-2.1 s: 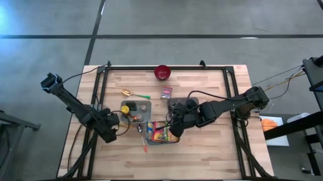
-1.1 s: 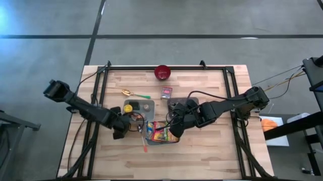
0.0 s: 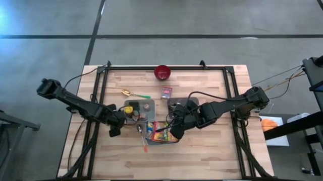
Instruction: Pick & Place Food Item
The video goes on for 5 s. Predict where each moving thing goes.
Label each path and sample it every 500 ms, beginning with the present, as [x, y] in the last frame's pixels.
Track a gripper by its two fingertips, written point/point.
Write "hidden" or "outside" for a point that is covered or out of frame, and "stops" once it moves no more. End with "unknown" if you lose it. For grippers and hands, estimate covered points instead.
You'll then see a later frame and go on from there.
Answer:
wooden-handled spoon: [119, 124] [119, 124] [119, 124] [119, 123] [117, 129] [129, 140] [149, 161] [152, 161] stops
robot's left gripper: [118, 119]/[119, 126] [114, 119]/[116, 125] [115, 119]/[117, 125] [116, 123]/[116, 124] [115, 130]/[115, 131] [124, 136]/[124, 137] [137, 129]/[137, 129] [137, 128]/[137, 128] [138, 127]/[137, 131] [139, 134]/[135, 140] [136, 137]/[134, 144]
robot's right gripper: [173, 122]/[177, 115] [173, 122]/[177, 116] [174, 122]/[177, 116] [174, 123]/[177, 116] [174, 123]/[177, 116] [169, 135]/[170, 127] [170, 125]/[169, 117] [173, 123]/[173, 115] [175, 124]/[176, 116] [177, 128]/[177, 120] [170, 140]/[174, 134]

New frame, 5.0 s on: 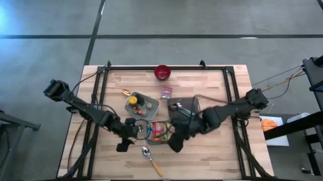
wooden-handled spoon: [152, 161] [152, 161] [152, 161] [152, 161] [150, 160] [149, 160] [146, 161] [150, 162] [155, 162] [158, 157] [160, 152]
robot's left gripper: [136, 137]/[134, 144] [134, 149]/[131, 156] [150, 159]/[146, 165] [153, 156]/[149, 161] [149, 156]/[146, 159] [145, 159]/[145, 159] [144, 160]/[144, 160] [147, 161]/[147, 161] [154, 161]/[154, 161] [156, 158]/[156, 158] [157, 154]/[157, 154]
robot's right gripper: [170, 140]/[174, 134] [169, 148]/[174, 143] [172, 154]/[176, 147] [177, 161]/[180, 155] [178, 163]/[181, 156] [177, 164]/[181, 157] [178, 165]/[181, 158] [179, 171]/[179, 161] [174, 161]/[173, 150] [173, 163]/[172, 152] [173, 158]/[172, 148]

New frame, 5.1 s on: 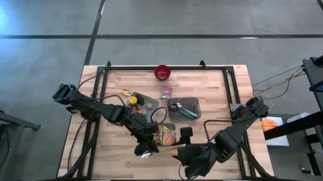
wooden-handled spoon: [161, 151] [162, 147] [165, 144] [165, 141] [165, 138] [183, 115] [185, 107] [184, 107] [183, 108] stops
robot's left gripper: [158, 153]/[158, 153] [159, 149]/[159, 149] [161, 145]/[161, 145] [163, 142]/[163, 142] [163, 136]/[163, 136] [144, 118]/[144, 118] [142, 118]/[142, 118] [143, 115]/[143, 115] stops
robot's right gripper: [173, 156]/[172, 146] [176, 149]/[175, 140] [173, 143]/[172, 134] [172, 142]/[172, 140] [175, 138]/[175, 137] [188, 115]/[188, 115] [189, 111]/[189, 111] [188, 112]/[189, 112] [185, 110]/[186, 110] [185, 114]/[186, 113] [185, 115]/[186, 114]

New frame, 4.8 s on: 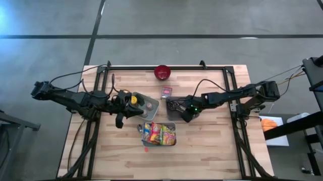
robot's left gripper: [144, 112]/[144, 112] [144, 113]/[144, 113] [144, 113]/[144, 113] [144, 113]/[144, 113] [136, 110]/[136, 110] [128, 108]/[128, 108] [127, 111]/[127, 111] [127, 115]/[127, 115] [125, 123]/[125, 123] stops
robot's right gripper: [185, 114]/[186, 113] [182, 117]/[186, 114] [182, 112]/[187, 108] [173, 88]/[180, 88] [162, 91]/[169, 91] [156, 89]/[163, 88] [157, 86]/[164, 85] [156, 89]/[163, 88] [156, 89]/[163, 87] [157, 89]/[165, 89] [162, 91]/[170, 91]

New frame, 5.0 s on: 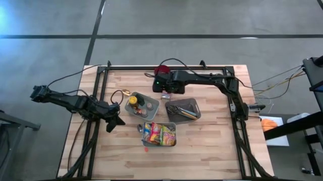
red spice tin: [166, 94] [166, 94] [166, 94] [166, 94] [166, 94] [166, 95] [165, 94] [163, 94] [159, 93] [156, 94] [153, 99]
robot's right gripper: [162, 91]/[170, 91] [161, 91]/[172, 92] [160, 95]/[171, 96] [161, 97]/[172, 98] [162, 97]/[173, 98] [161, 98]/[171, 96] [161, 97]/[169, 96] [160, 100]/[167, 96] [157, 94]/[163, 89] [157, 100]/[161, 92] [157, 106]/[160, 97]

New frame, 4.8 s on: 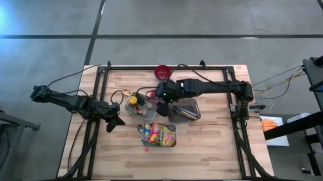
red spice tin: [154, 97] [152, 103] [152, 106] [153, 108] [153, 109] [153, 110] [154, 110] [152, 109] [147, 107] [144, 105] [143, 106]
robot's left gripper: [125, 124]/[125, 124] [126, 123]/[126, 123] [138, 111]/[138, 111] [141, 114]/[141, 114] [145, 113]/[147, 111] [153, 114]/[156, 111] [157, 114]/[159, 113] [157, 114]/[159, 113] [152, 111]/[154, 111] [142, 103]/[147, 105] [146, 104]/[151, 106]
robot's right gripper: [157, 104]/[160, 96] [157, 110]/[160, 101] [159, 117]/[161, 108] [159, 116]/[161, 107] [159, 118]/[161, 109] [160, 119]/[162, 109] [160, 120]/[162, 110] [159, 121]/[162, 109] [161, 120]/[164, 108] [177, 116]/[181, 107] [185, 113]/[189, 107]

